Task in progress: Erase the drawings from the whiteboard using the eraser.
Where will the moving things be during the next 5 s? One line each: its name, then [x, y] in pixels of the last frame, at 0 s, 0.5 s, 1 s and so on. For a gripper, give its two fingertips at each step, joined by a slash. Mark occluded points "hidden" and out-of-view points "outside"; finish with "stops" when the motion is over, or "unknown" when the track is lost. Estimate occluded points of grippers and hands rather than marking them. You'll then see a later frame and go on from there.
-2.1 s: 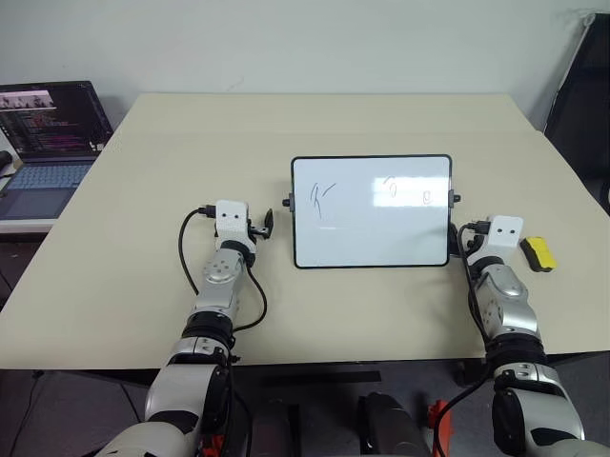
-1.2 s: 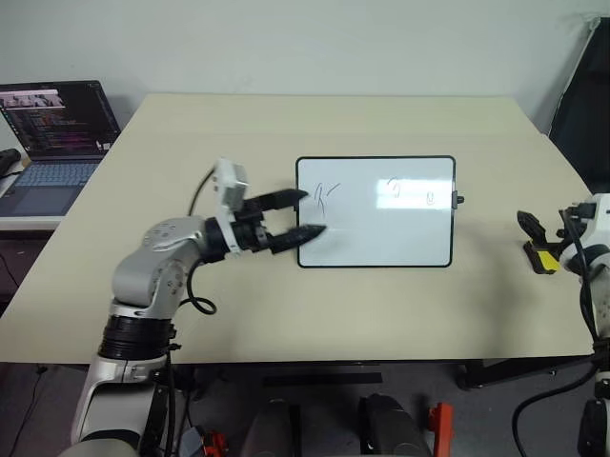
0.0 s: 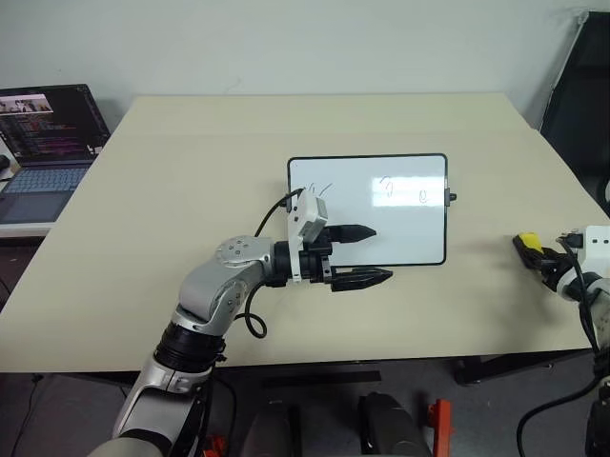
yellow and black eraser: [530, 250] [401, 113] [327, 182] [323, 181] [327, 192] [365, 178] [457, 216] [522, 217] [518, 205] [514, 197] [506, 192]
left gripper: [393, 273]/[376, 232] [298, 236]/[276, 206] [274, 237]/[245, 209] [274, 237]/[242, 209] [277, 233]/[246, 205] [280, 231]/[251, 203] [271, 230]/[245, 198] [265, 231]/[240, 198] [268, 213]/[240, 178] [285, 202]/[257, 159] [283, 209]/[257, 168]
right gripper: [519, 248]/[536, 244] [378, 108]/[404, 104] [311, 184]/[327, 173] [308, 184]/[324, 173] [312, 195]/[328, 183] [349, 181]/[366, 170] [433, 219]/[454, 207] [494, 218]/[520, 208] [490, 206]/[518, 197] [485, 198]/[512, 188] [477, 194]/[505, 184]

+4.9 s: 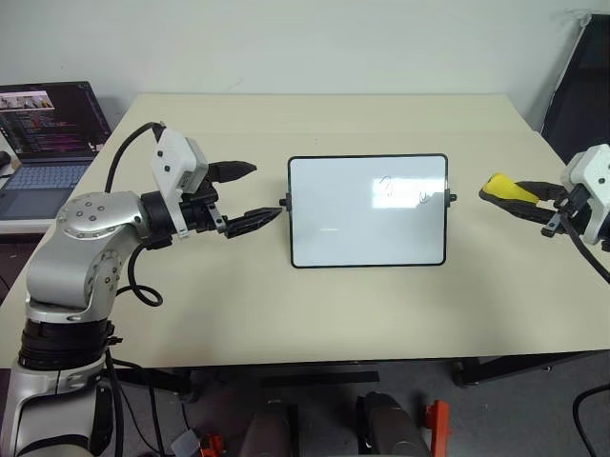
yellow and black eraser: [508, 191] [500, 193] [378, 148] [376, 163] [386, 173] [396, 169] [397, 168] [398, 172] [399, 177] [422, 190] [457, 206]
left gripper: [283, 208]/[257, 168] [281, 211]/[255, 171] [285, 211]/[259, 172] [282, 227]/[256, 190] [280, 225]/[254, 189] [282, 231]/[254, 196] [283, 236]/[254, 203] stops
right gripper: [478, 193]/[506, 184] [471, 196]/[498, 187] [357, 146]/[381, 141] [357, 160]/[379, 155] [372, 173]/[390, 166] [383, 171]/[400, 163] [384, 170]/[401, 162] [384, 174]/[402, 167] [384, 178]/[402, 171] [404, 189]/[424, 184] [436, 204]/[458, 200]

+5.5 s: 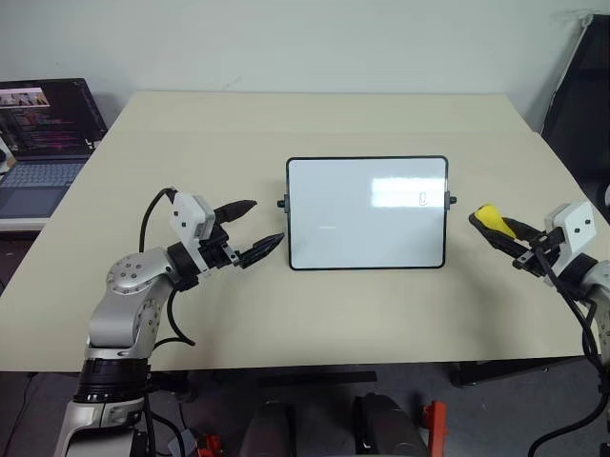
yellow and black eraser: [493, 223] [485, 216] [476, 208] [454, 191] [418, 212] [422, 209] [437, 197] [390, 234] [448, 207] [522, 202] [544, 229]
left gripper: [284, 233]/[257, 203] [285, 234]/[257, 203] [285, 234]/[259, 203] [288, 234]/[261, 202] [288, 235]/[262, 204] [289, 234]/[263, 203] [292, 232]/[266, 202] [293, 232]/[267, 202] [293, 233]/[267, 203] [339, 237]/[318, 199] [359, 244]/[338, 207]
right gripper: [469, 218]/[493, 216] [462, 211]/[485, 210] [454, 203]/[478, 202] [434, 185]/[457, 184] [400, 209]/[421, 205] [407, 209]/[426, 202] [423, 198]/[441, 191] [374, 236]/[391, 228] [433, 208]/[452, 201] [509, 201]/[529, 198] [522, 225]/[545, 221]

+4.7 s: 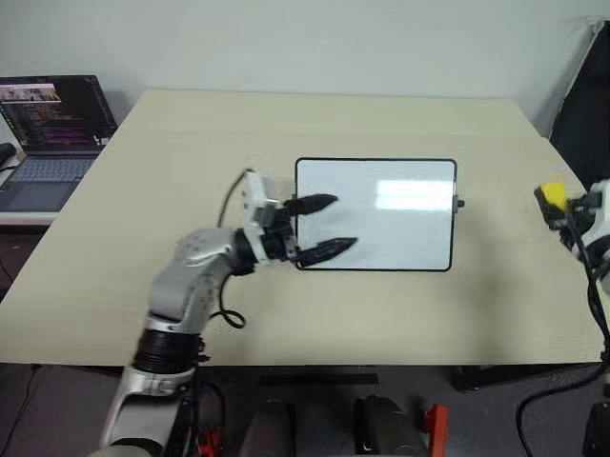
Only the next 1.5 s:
yellow and black eraser: [552, 200] [544, 234] [543, 245] [542, 256]
left gripper: [357, 239]/[338, 198] [341, 237]/[317, 203] [295, 217]/[264, 194] [250, 197]/[212, 185]
right gripper: [539, 199]/[560, 197] [511, 223]/[538, 219] [486, 221]/[518, 216] [460, 218]/[499, 213]

